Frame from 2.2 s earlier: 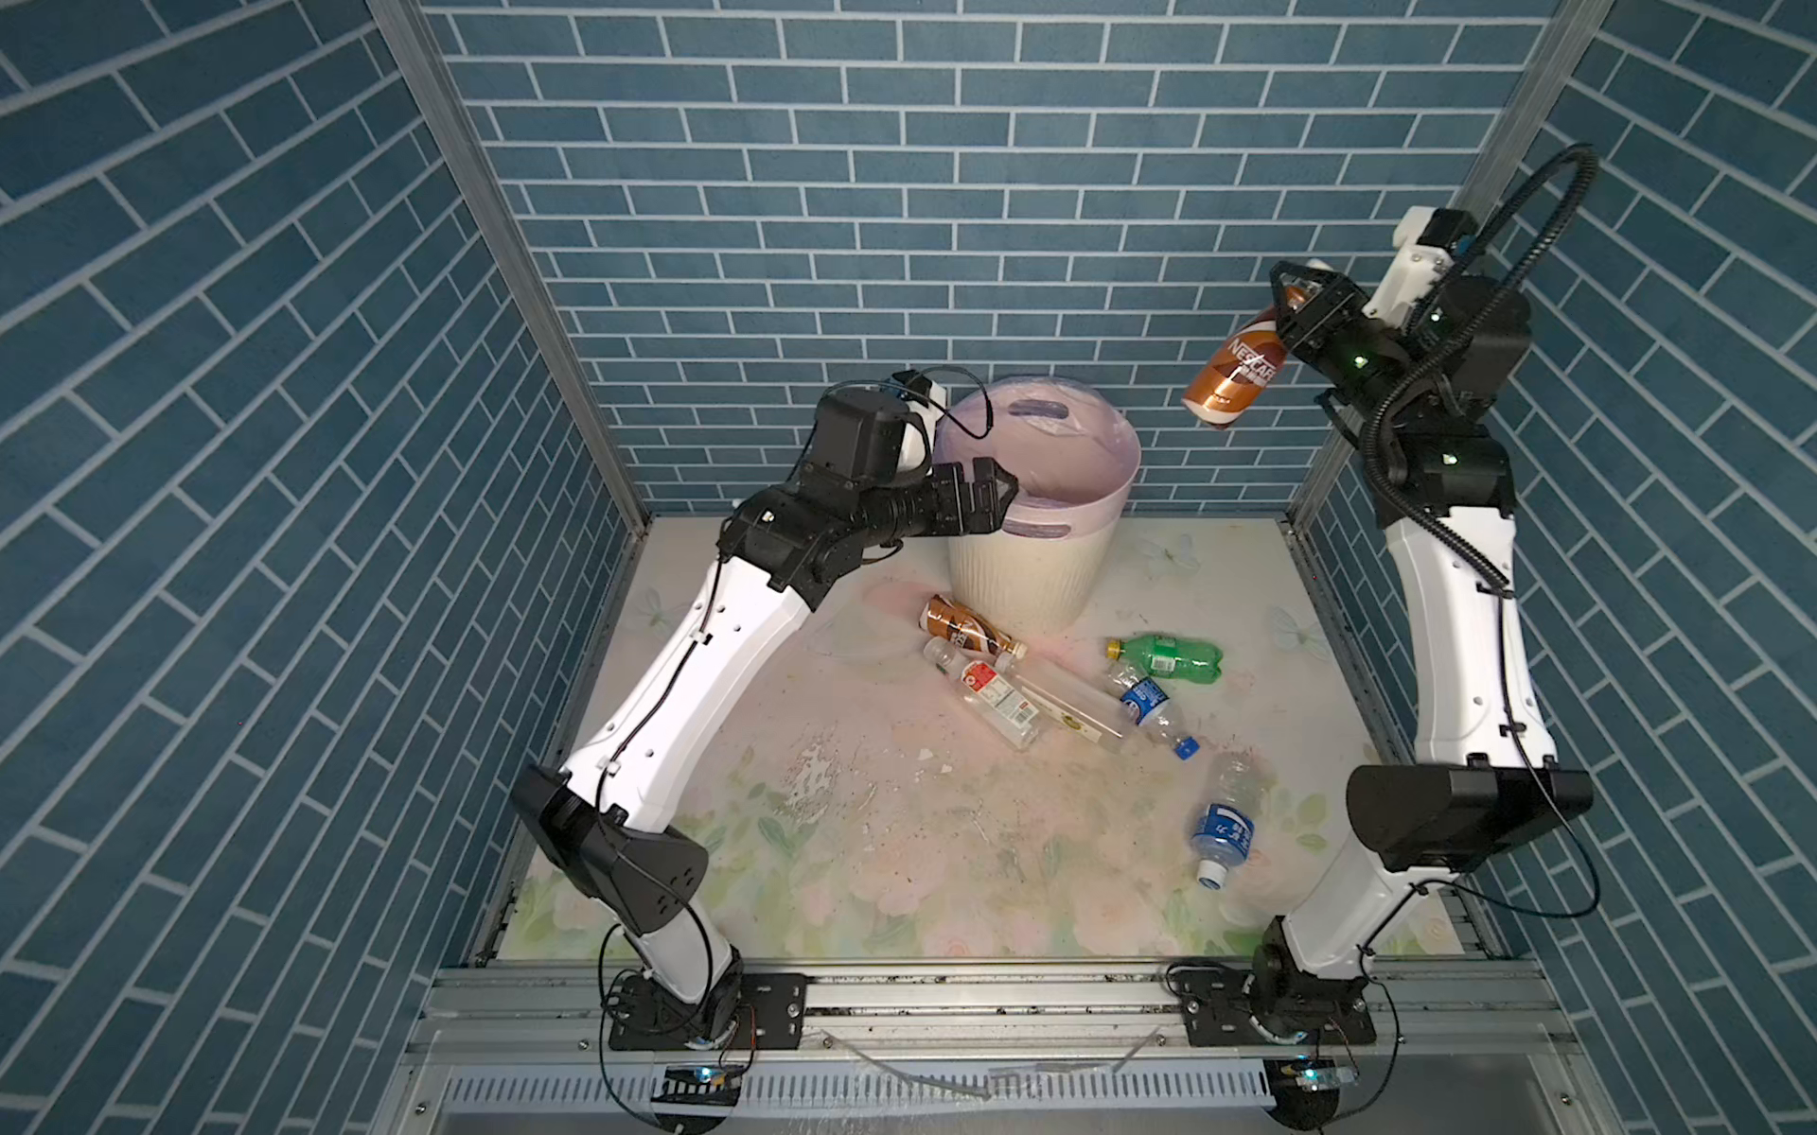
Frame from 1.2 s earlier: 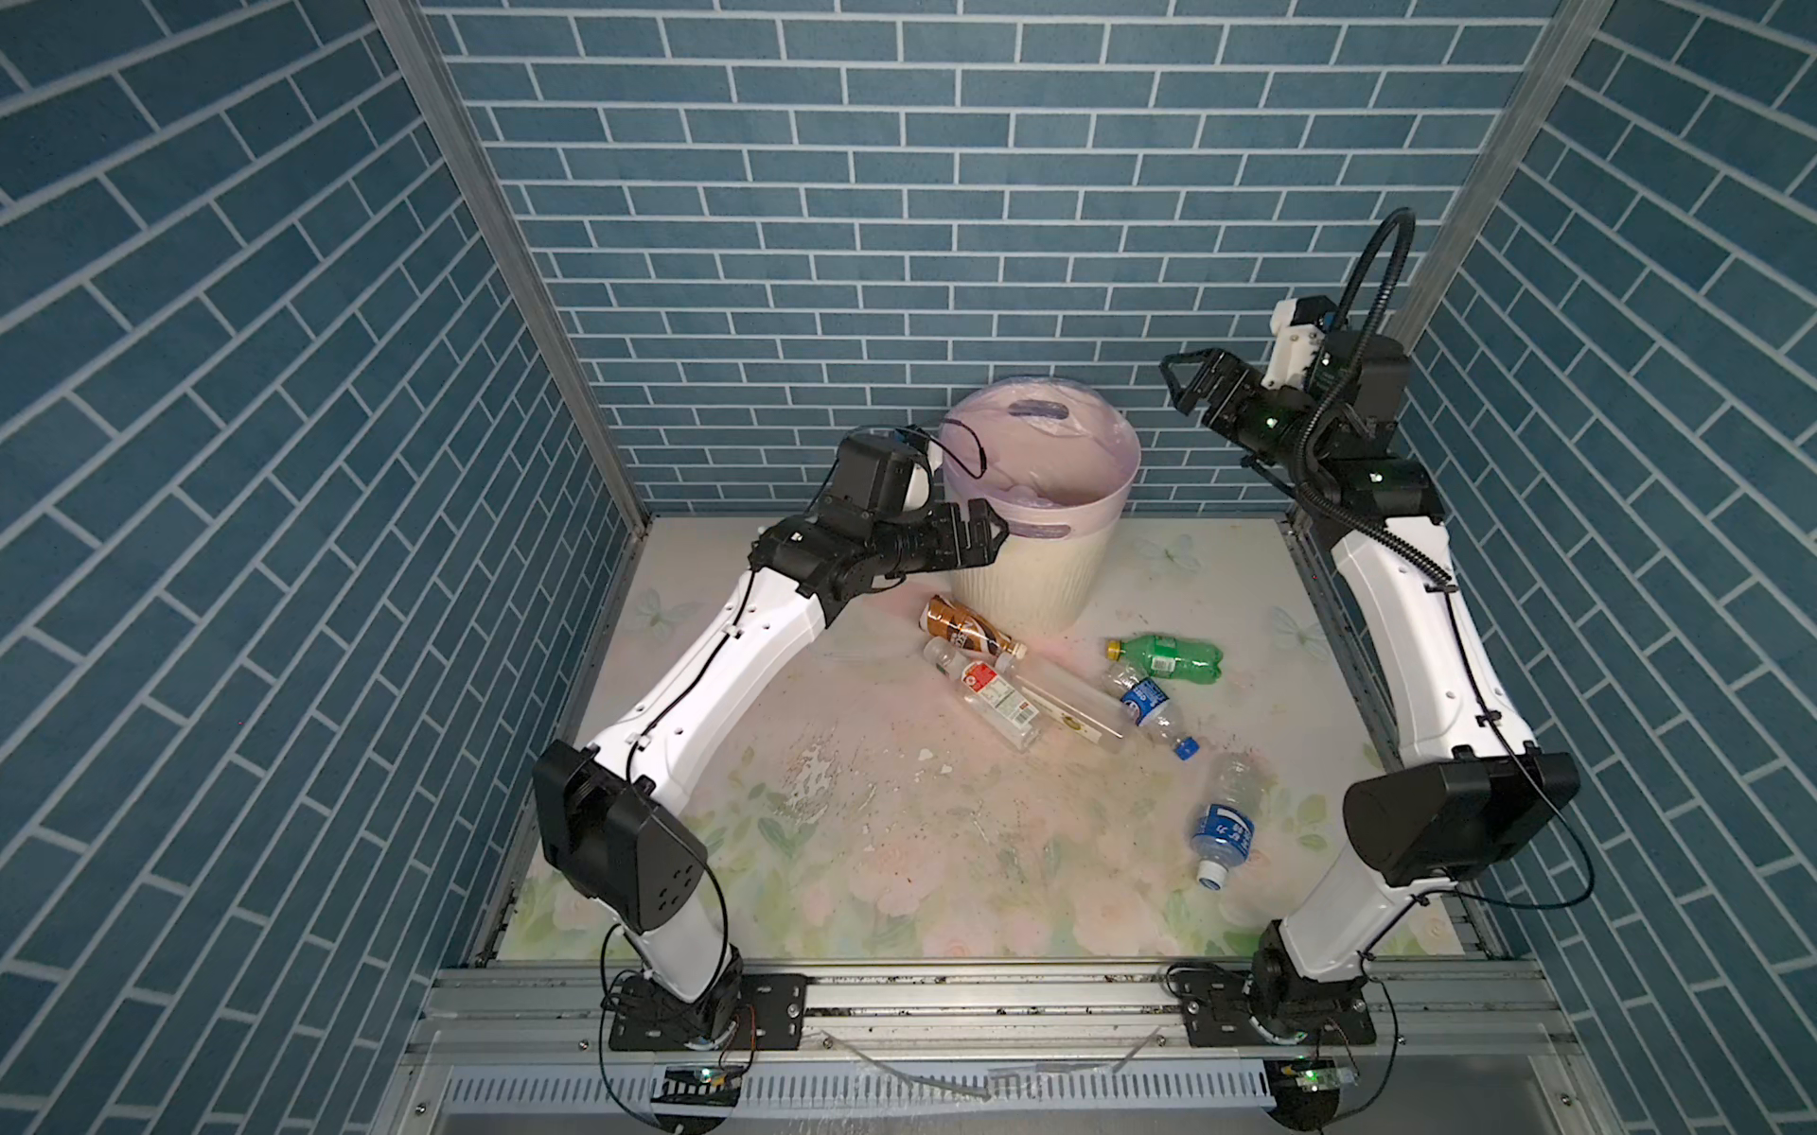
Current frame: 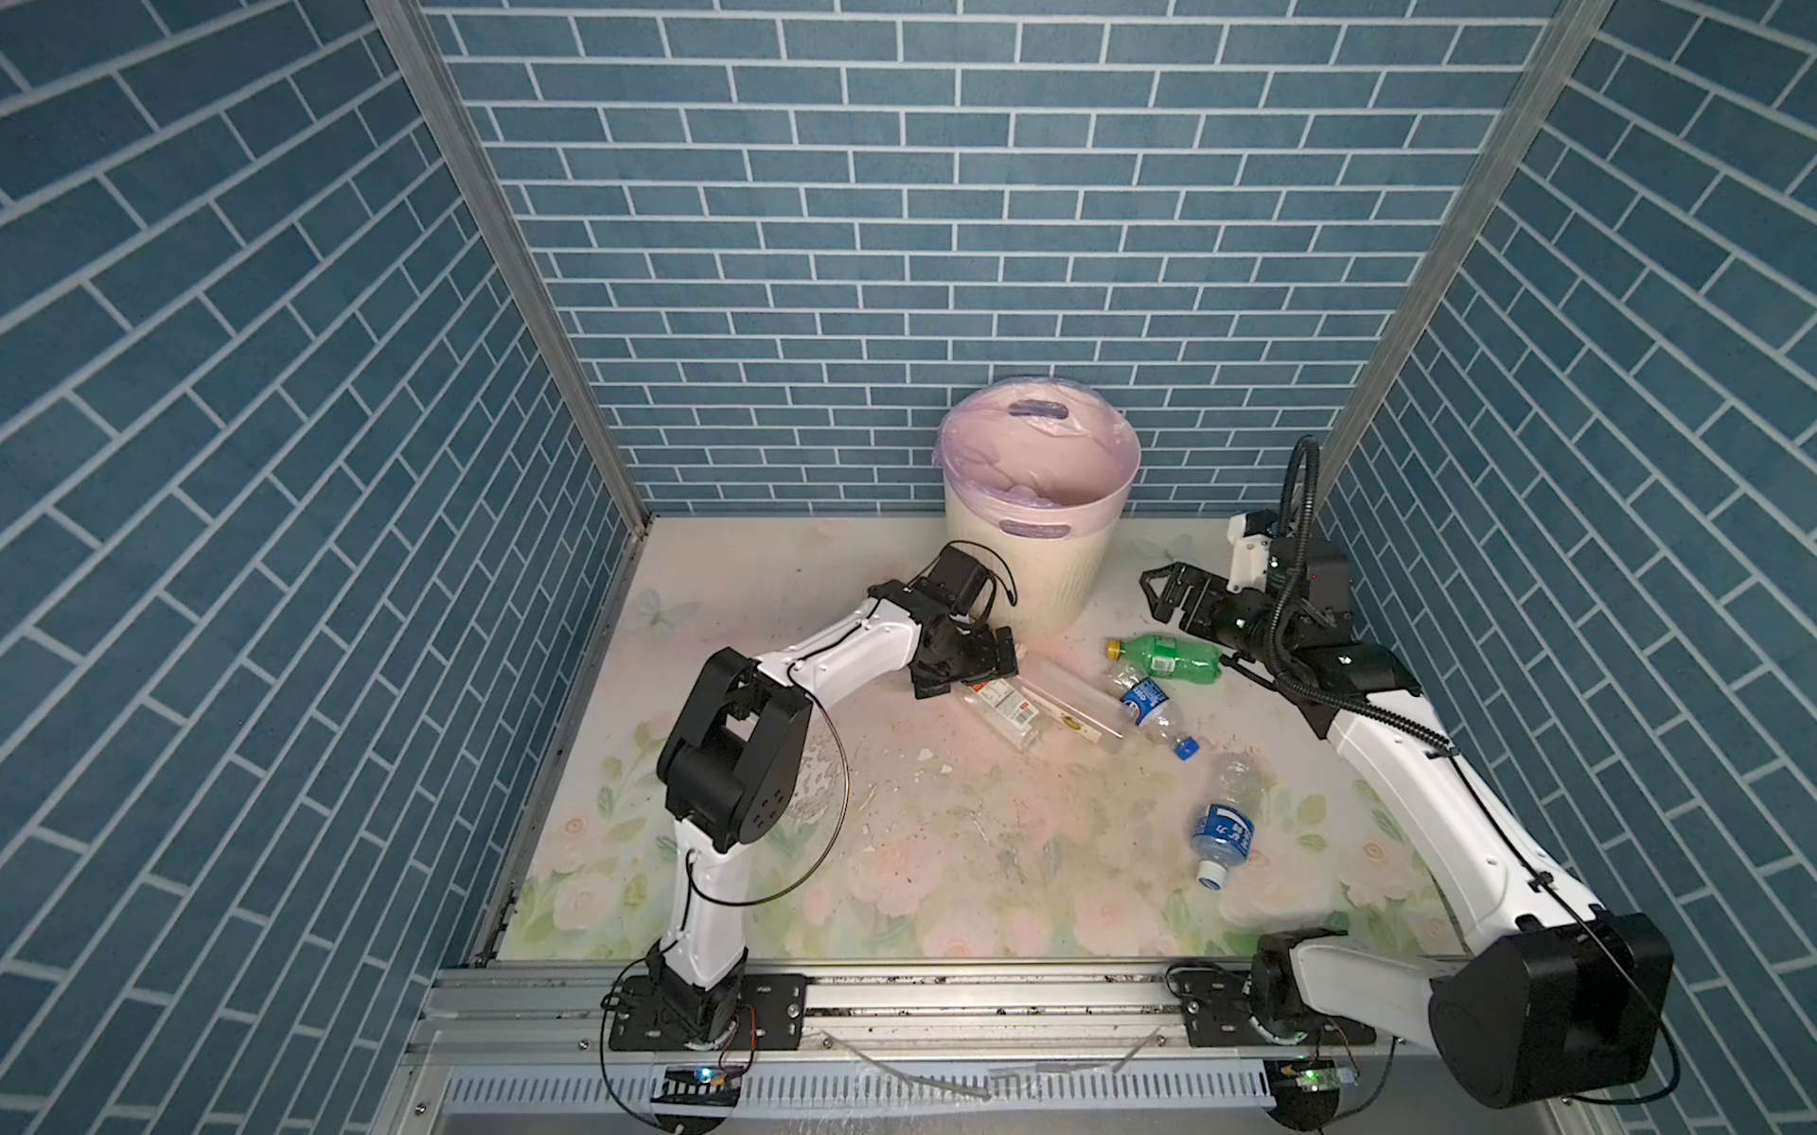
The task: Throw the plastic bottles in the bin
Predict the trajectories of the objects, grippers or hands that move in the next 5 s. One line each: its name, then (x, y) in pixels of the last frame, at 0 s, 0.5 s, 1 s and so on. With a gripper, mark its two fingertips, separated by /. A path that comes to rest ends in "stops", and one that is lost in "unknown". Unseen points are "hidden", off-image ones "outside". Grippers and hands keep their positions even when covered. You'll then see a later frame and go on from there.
clear bottle with red and white label: (985, 692) (985, 696) (983, 700) (984, 701) (985, 701) (969, 717) (942, 692) (914, 655) (919, 596) (941, 567) (950, 565)
robot's left gripper: (953, 687)/(1015, 671) (950, 699)/(1011, 685) (943, 701)/(1000, 688) (928, 703)/(985, 688) (948, 702)/(1010, 684) (944, 712)/(997, 698) (896, 715)/(936, 702) (901, 652)/(938, 631) (906, 599)/(935, 568) (931, 568)/(959, 536) (937, 572)/(965, 540)
robot's right gripper: (1144, 577)/(1202, 599) (1144, 579)/(1202, 600) (1144, 579)/(1202, 600) (1144, 580)/(1201, 601) (1143, 580)/(1201, 602) (1142, 585)/(1199, 606) (1137, 584)/(1193, 605) (1086, 592)/(1135, 605) (995, 613)/(1037, 613) (962, 613)/(1003, 609) (952, 603)/(993, 602)

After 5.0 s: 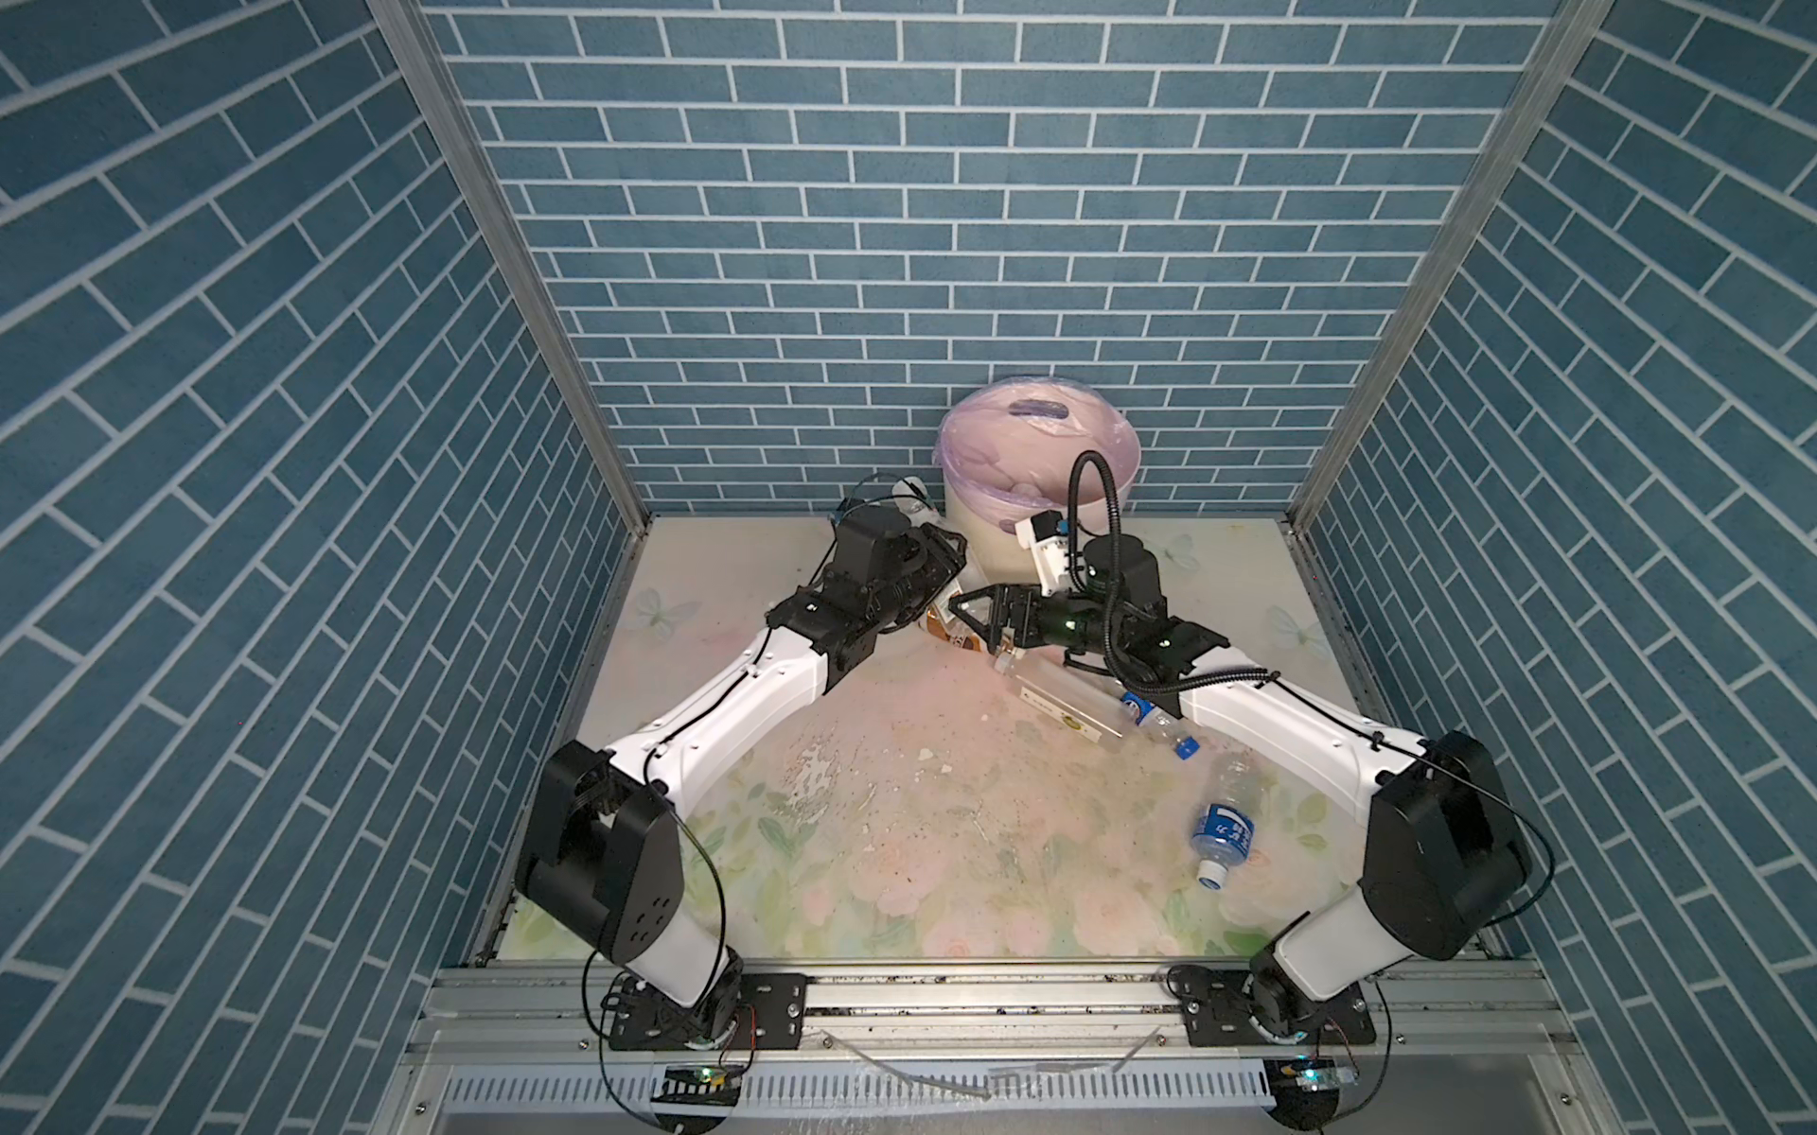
clear bottle with red and white label: (951, 565) (954, 565) (994, 537) (1102, 439) (1157, 349) (1026, 477) (1008, 485) stops
robot's left gripper: (937, 572)/(965, 540) (942, 572)/(971, 536) (930, 549)/(975, 501) (910, 512)/(961, 467) (912, 521)/(964, 478) (913, 526)/(965, 483) (926, 572)/(979, 533) (932, 637)/(983, 598) (933, 673)/(983, 636) (934, 691)/(984, 654) (934, 692)/(984, 655)
robot's right gripper: (951, 603)/(991, 601) (956, 597)/(979, 596) (987, 593)/(1012, 594) (1142, 473)/(1175, 476) (1180, 373)/(1216, 384) (1094, 418)/(1156, 430) (1136, 461)/(1202, 474) (1080, 622)/(1144, 621) (1047, 685)/(1108, 673) (1044, 704)/(1105, 688) (1028, 725)/(1086, 705)

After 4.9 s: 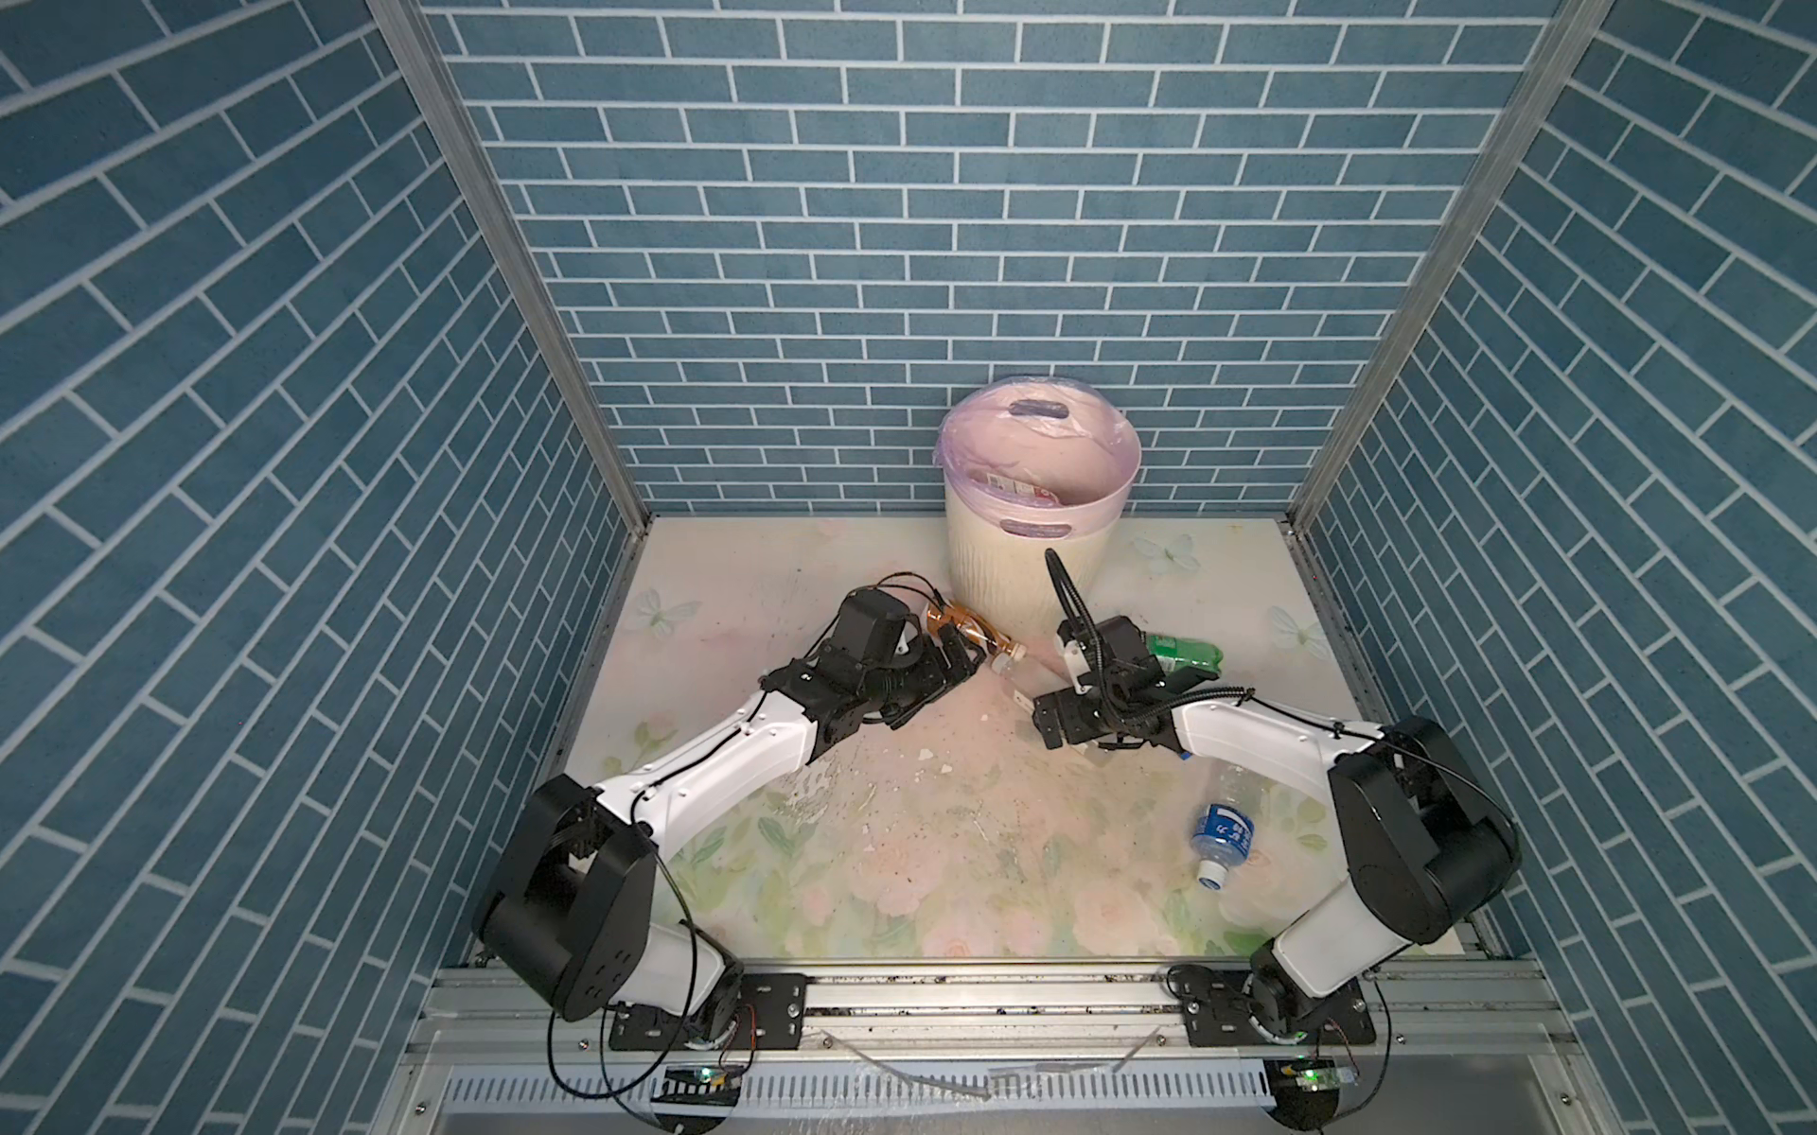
clear bottle with yellowish label: (1059, 701) (1033, 698) (1031, 698) (1064, 646) (1098, 595) hidden hidden hidden hidden hidden hidden
robot's left gripper: (934, 692)/(984, 655) (925, 693)/(975, 656) (923, 695)/(973, 657) (920, 699)/(970, 661) (921, 695)/(971, 659) (979, 622)/(1035, 597) (984, 583)/(1042, 563) (951, 605)/(1008, 582) (946, 623)/(1002, 600) (979, 649)/(1032, 631) (1003, 667)/(1056, 652)
robot's right gripper: (1034, 721)/(1094, 702) (1018, 736)/(1067, 715) (1024, 732)/(1058, 717) (1034, 717)/(1065, 704) (1076, 655)/(1109, 644) (1186, 466)/(1225, 466) (1280, 290)/(1322, 297) (1073, 400)/(1135, 408) (1134, 385)/(1206, 395) (1192, 569)/(1273, 585) (1197, 720)/(1275, 749)

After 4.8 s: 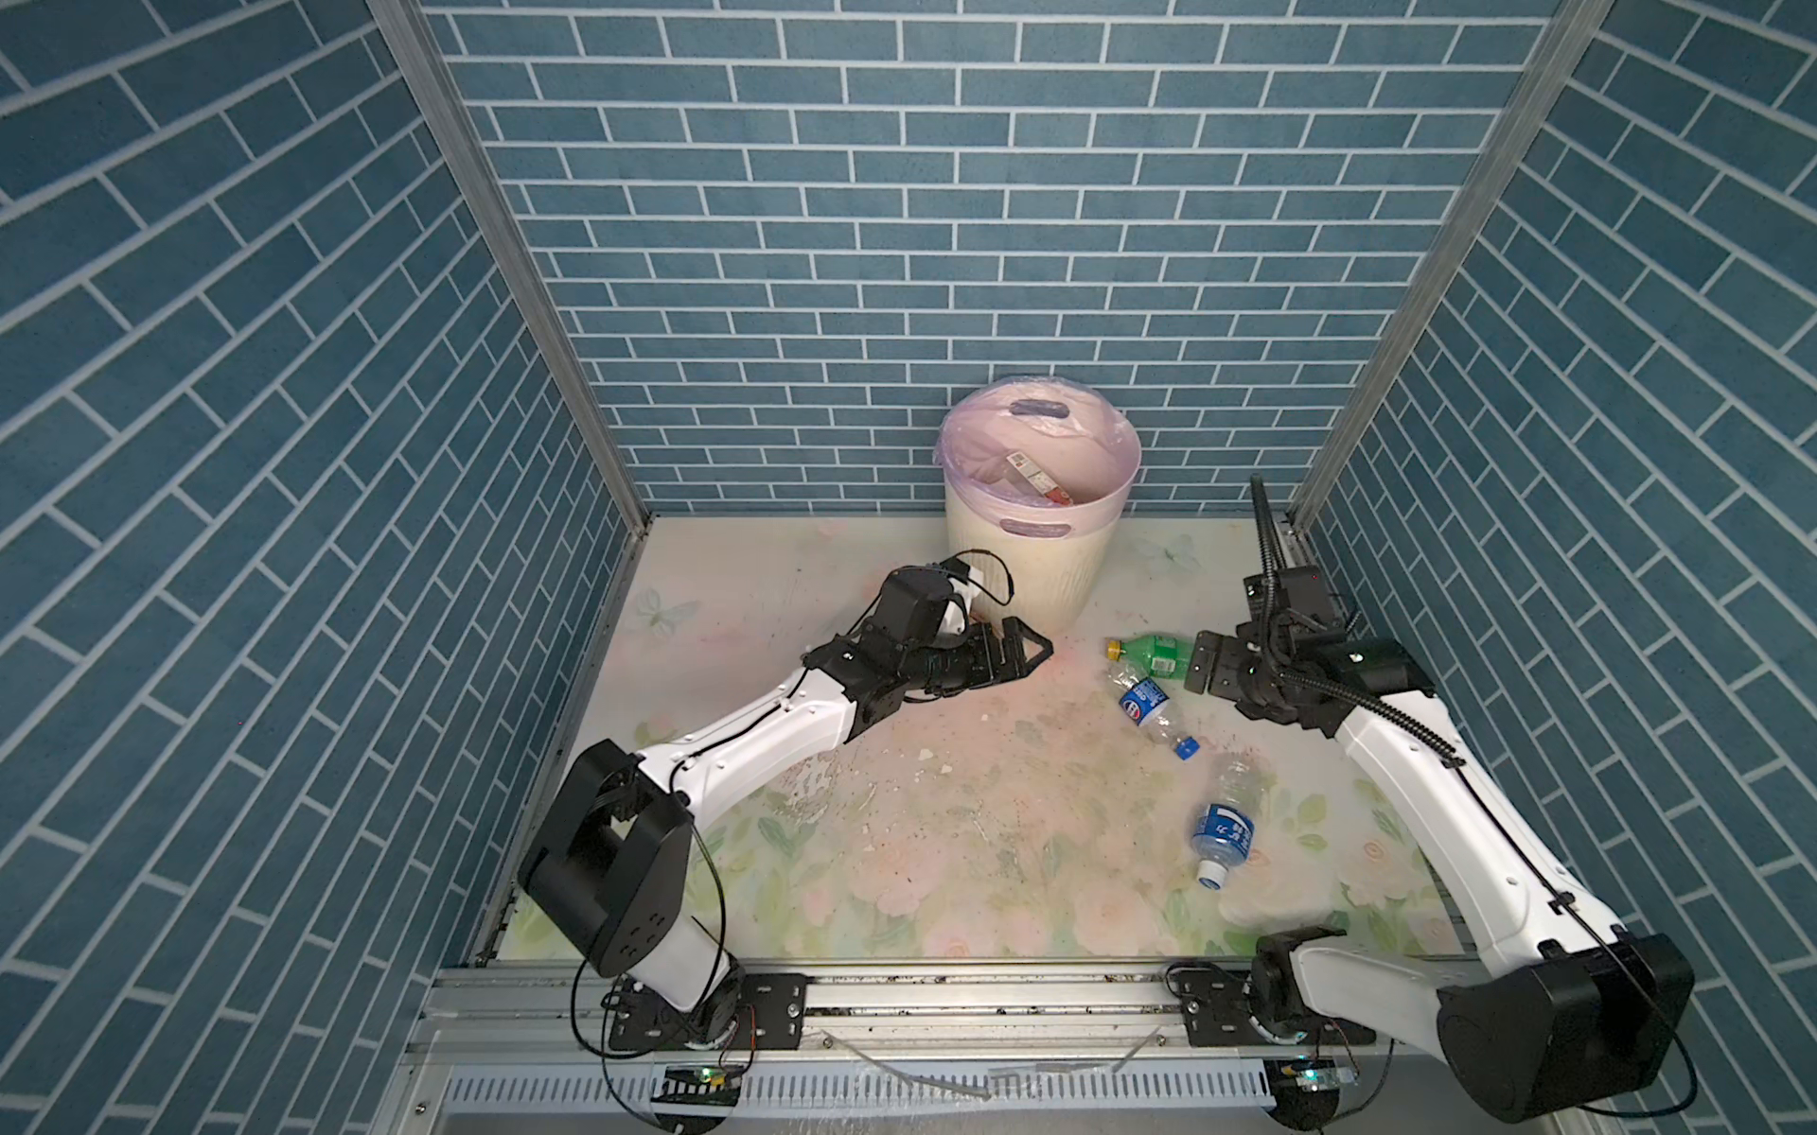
blue-label bottle with white cap: (1226, 820) (1226, 820) (1219, 817) (1197, 802) (1177, 790) (1145, 774) (1110, 755) (1135, 633) (1226, 454) (1266, 347) (1045, 474)
robot's left gripper: (999, 665)/(1052, 650) (1006, 671)/(1058, 656) (1007, 672)/(1059, 657) (1004, 678)/(1057, 662) (1000, 683)/(1054, 666) (989, 688)/(1044, 672) (955, 677)/(1011, 659) (953, 645)/(1013, 627) (973, 553)/(1038, 539) (971, 518)/(1038, 513) (941, 542)/(1005, 533)
robot's right gripper: (1197, 666)/(1276, 690) (1205, 764)/(1281, 801) (1187, 783)/(1246, 817) (1179, 774)/(1219, 799) (1161, 760)/(1195, 784) (1118, 746)/(1149, 766) (1091, 728)/(1121, 745) (1107, 618)/(1134, 634) (1222, 421)/(1247, 442) (1333, 244)/(1355, 269) (1075, 372)/(1118, 407)

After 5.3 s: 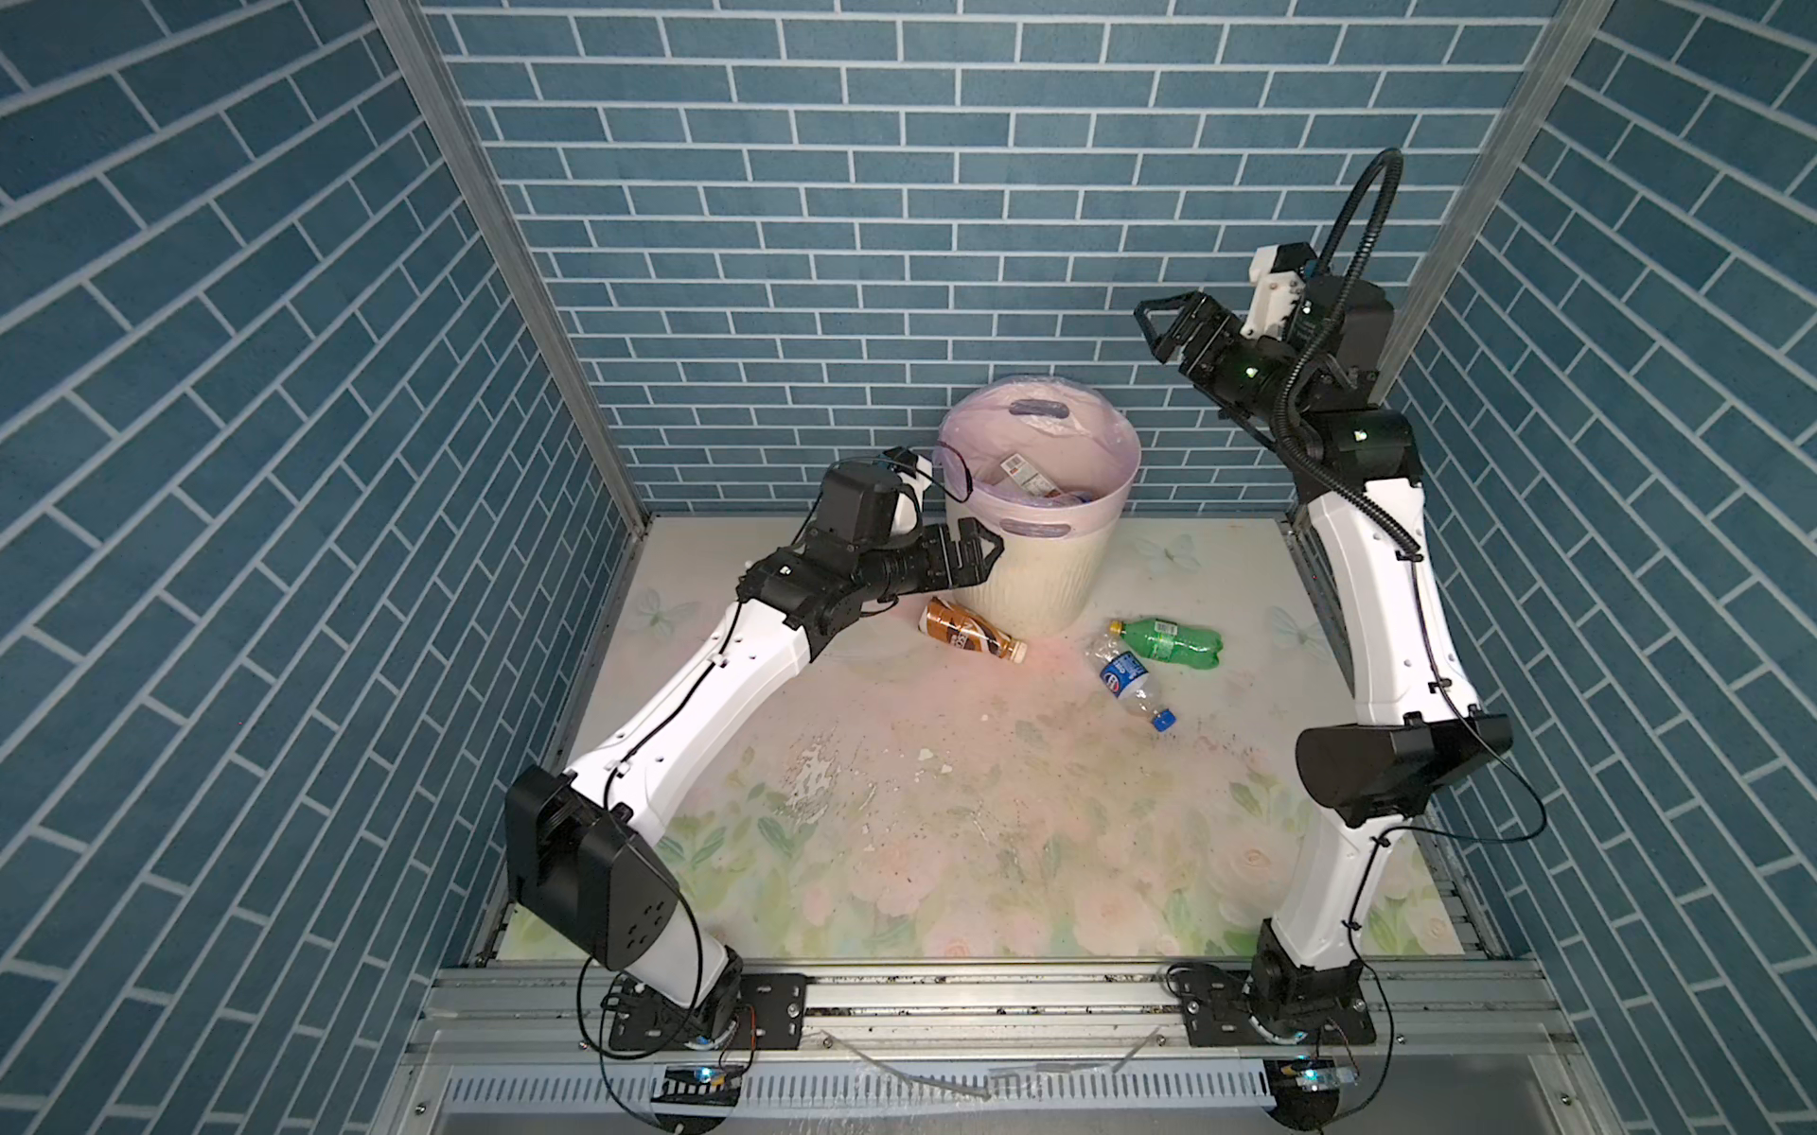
robot's left gripper: (938, 556)/(1001, 544) (943, 600)/(1001, 583) (921, 643)/(973, 605) (929, 666)/(958, 610) (926, 661)/(946, 607) (930, 649)/(945, 603) (928, 644)/(943, 607) (927, 642)/(941, 611) (925, 623)/(948, 597) (924, 597)/(952, 576) (938, 594)/(968, 577)
robot's right gripper: (1134, 310)/(1181, 347) (1162, 431)/(1213, 465) (1158, 544)/(1211, 577) (1115, 602)/(1173, 618) (1096, 610)/(1157, 615) (1090, 618)/(1151, 618) (1089, 620)/(1149, 619) (1083, 624)/(1142, 623) (1043, 655)/(1099, 648) (998, 649)/(1050, 635) (972, 627)/(1018, 612)

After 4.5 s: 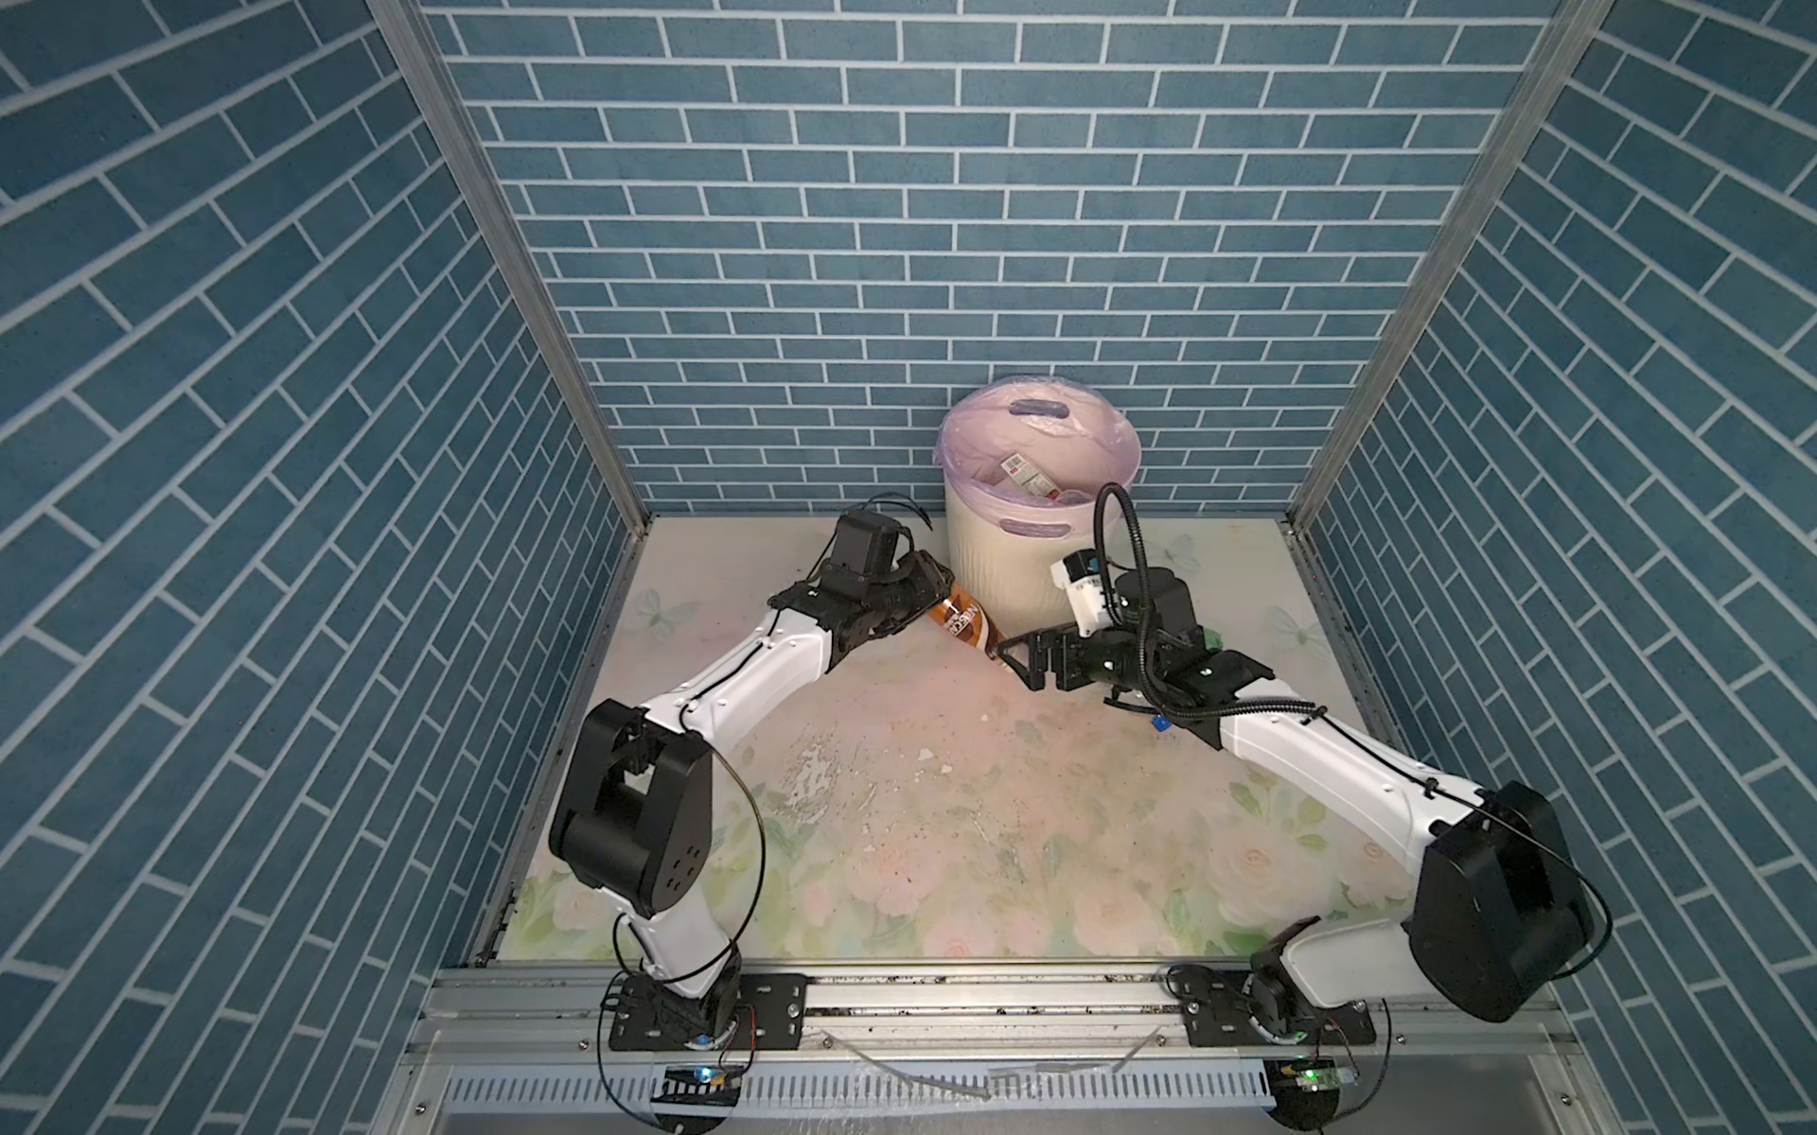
brown coffee bottle: (971, 624) (986, 624) (995, 622) (998, 618) (1026, 594) (1137, 514) (1322, 382) (1166, 420) (1045, 461) (1059, 464) (1073, 466)
robot's left gripper: (924, 597)/(952, 576) (938, 594)/(968, 577) (946, 590)/(976, 573) (946, 586)/(978, 568) (942, 571)/(995, 543) (959, 520)/(1017, 500) (1061, 495)/(1130, 504) (1033, 515)/(1102, 528) (1004, 526)/(1073, 537) (994, 537)/(1063, 546) (989, 582)/(1054, 585)
robot's right gripper: (998, 649)/(1050, 635) (972, 627)/(1018, 612) (960, 625)/(997, 610) (961, 620)/(987, 609) (982, 599)/(1009, 589) (1107, 524)/(1139, 522) (1292, 368)/(1333, 374) (1148, 319)/(1203, 332) (1114, 351)/(1172, 366) (1122, 371)/(1182, 386) (1151, 518)/(1217, 535)

